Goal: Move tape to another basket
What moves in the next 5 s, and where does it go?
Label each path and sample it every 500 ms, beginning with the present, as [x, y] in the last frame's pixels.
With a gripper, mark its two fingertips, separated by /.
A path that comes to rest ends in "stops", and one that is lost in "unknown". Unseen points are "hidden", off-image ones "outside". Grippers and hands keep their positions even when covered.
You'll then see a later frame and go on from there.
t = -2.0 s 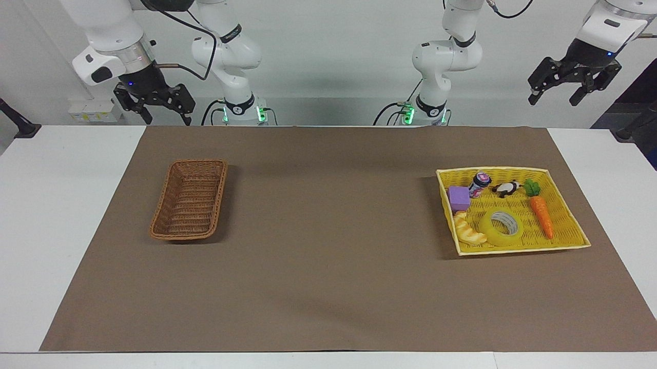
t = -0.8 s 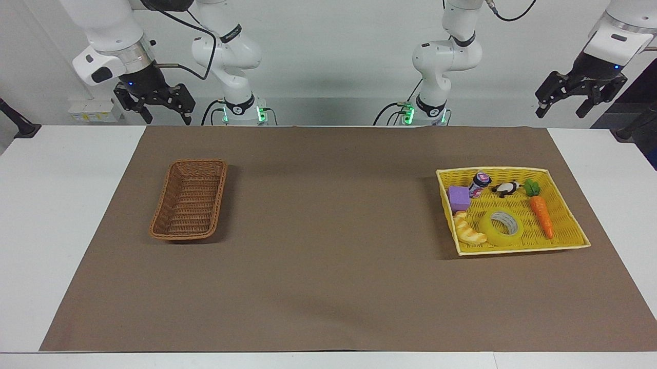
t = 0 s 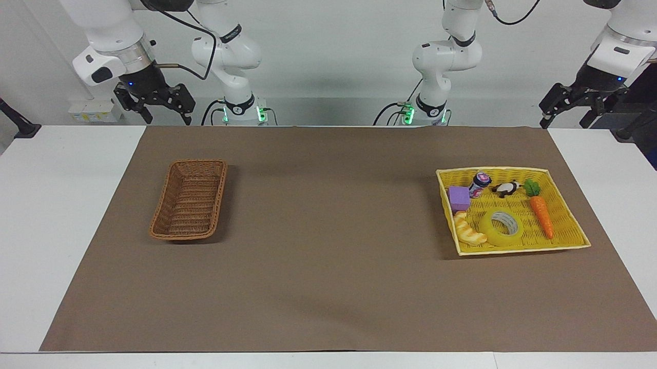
yellow tape roll: [501, 228] [501, 228] [501, 228] [501, 228] [501, 228] [501, 228] [502, 227] [504, 227] [487, 215] [419, 208] [373, 192]
robot's left gripper: [546, 127]/[583, 126] [547, 162]/[582, 162] [534, 195]/[567, 195] [524, 217]/[554, 216] [513, 221]/[541, 221] [507, 223]/[532, 223] [513, 226]/[524, 226] [517, 227]/[523, 227] [503, 216]/[510, 217] [431, 210]/[437, 211] [385, 197]/[390, 198]
robot's right gripper: [151, 121]/[187, 122] [151, 121]/[187, 122] [152, 121]/[188, 122] [153, 121]/[189, 123] [164, 126]/[200, 126] [177, 130]/[212, 129] [203, 135]/[236, 128] [239, 140]/[266, 129] [271, 143]/[298, 130] [300, 154]/[326, 140] [314, 164]/[338, 151]

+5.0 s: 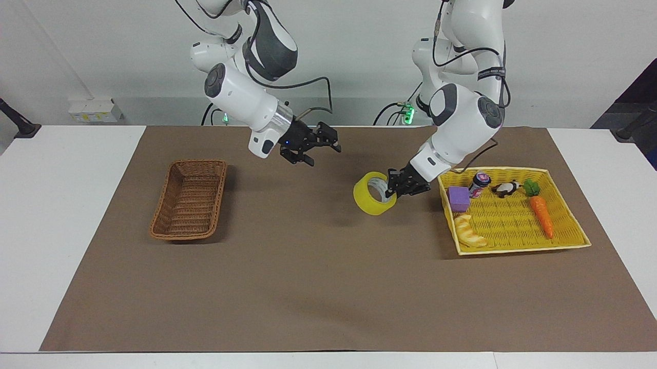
yellow tape roll: [375, 193] [353, 184] [343, 179] [342, 177] [341, 175] [340, 174] [339, 173] [329, 171] [286, 163] [233, 165] [195, 168]
robot's left gripper: [387, 197]/[393, 199] [364, 188]/[369, 190] [353, 182]/[358, 184] [353, 182]/[358, 184] [351, 180]/[356, 182] [351, 179]/[356, 181] [350, 169]/[372, 179] [400, 175]/[428, 184] [484, 167]/[522, 169] [542, 124]/[584, 128] [535, 118]/[575, 122]
robot's right gripper: [314, 163]/[338, 150] [321, 175]/[344, 165] [326, 184]/[349, 176] [328, 184]/[348, 177] [337, 182]/[344, 180] [336, 181]/[343, 179] [335, 179]/[335, 179] [325, 177]/[325, 177] [284, 169]/[284, 169] [227, 172]/[227, 172] [184, 172]/[184, 172]

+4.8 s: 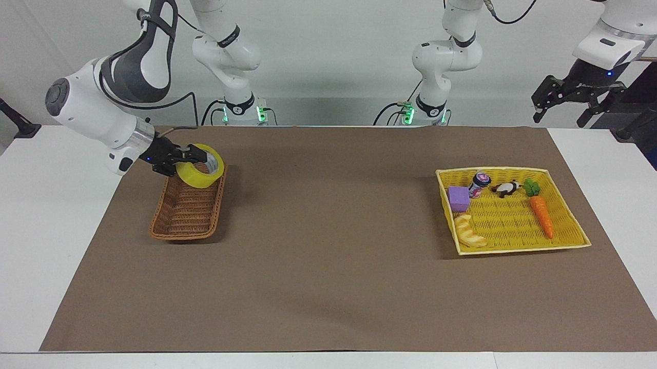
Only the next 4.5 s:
yellow tape roll: [200, 166] [185, 172] [187, 181] [188, 184] [183, 188] stops
robot's right gripper: [197, 171]/[197, 171] [181, 177]/[181, 177] [183, 185]/[183, 185] [174, 188]/[191, 186] [155, 184]/[184, 181] [138, 181]/[170, 179] [151, 170]/[184, 173] [151, 138]/[186, 142] [145, 120]/[181, 123] [147, 119]/[183, 123]

